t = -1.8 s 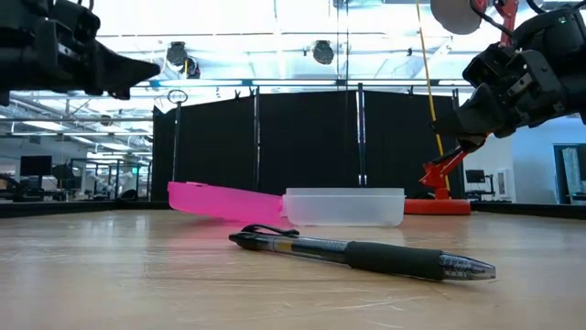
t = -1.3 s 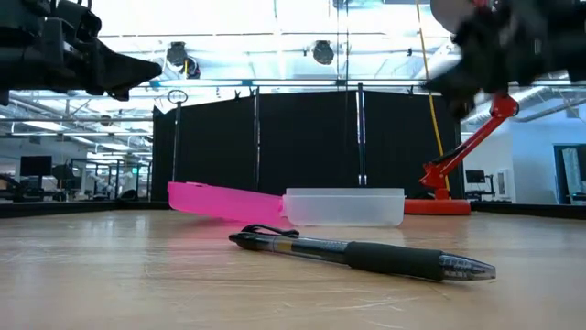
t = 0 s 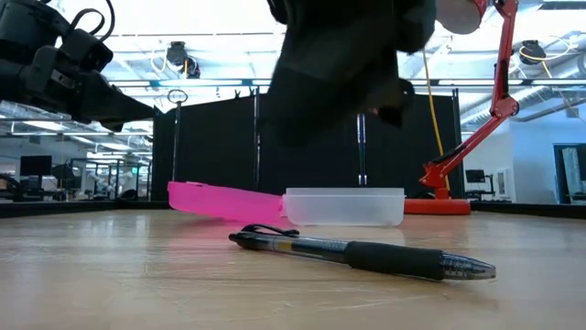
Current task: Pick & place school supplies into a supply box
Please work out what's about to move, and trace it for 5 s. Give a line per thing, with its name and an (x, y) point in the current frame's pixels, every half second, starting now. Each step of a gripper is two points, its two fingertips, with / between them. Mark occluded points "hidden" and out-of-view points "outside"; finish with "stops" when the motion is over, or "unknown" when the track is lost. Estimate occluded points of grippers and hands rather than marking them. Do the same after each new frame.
black gel pen: (363, 255) (353, 254) (343, 254) (333, 253) (327, 158) (327, 99) (336, 155) (342, 187) hidden hidden hidden
robot's left gripper: (155, 113)/(153, 111) (152, 122)/(150, 120) (152, 123)/(149, 121) (151, 124)/(149, 123) (151, 124)/(149, 123) (151, 125)/(149, 123) (152, 128)/(150, 127) (156, 128)/(155, 127) (156, 128)/(154, 127) (159, 115)/(157, 113) (161, 107)/(159, 106)
robot's right gripper: (238, 102)/(247, 113) (280, 139)/(312, 178) (355, 302)/(357, 282) (404, 305)/(401, 296) (356, 223)/(357, 223) (321, 51)/(323, 54) (326, 158)/(328, 160) (334, 186)/(337, 188) (327, 182)/(341, 192) (331, 87)/(338, 97) (387, 26)/(387, 26)

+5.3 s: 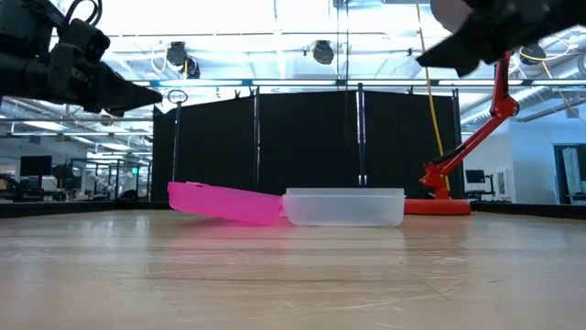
robot's left gripper: (163, 99)/(161, 97) (157, 75)/(157, 75) (147, 41)/(147, 41) (117, 9)/(117, 9) (136, 88)/(136, 88) (138, 72)/(138, 72) (142, 93)/(142, 93) (146, 96)/(146, 96) stops
robot's right gripper: (412, 48)/(412, 48) (449, 53)/(449, 53) (455, 61)/(455, 61) (469, 41)/(469, 41) (462, 79)/(462, 79) (452, 95)/(452, 95) stops

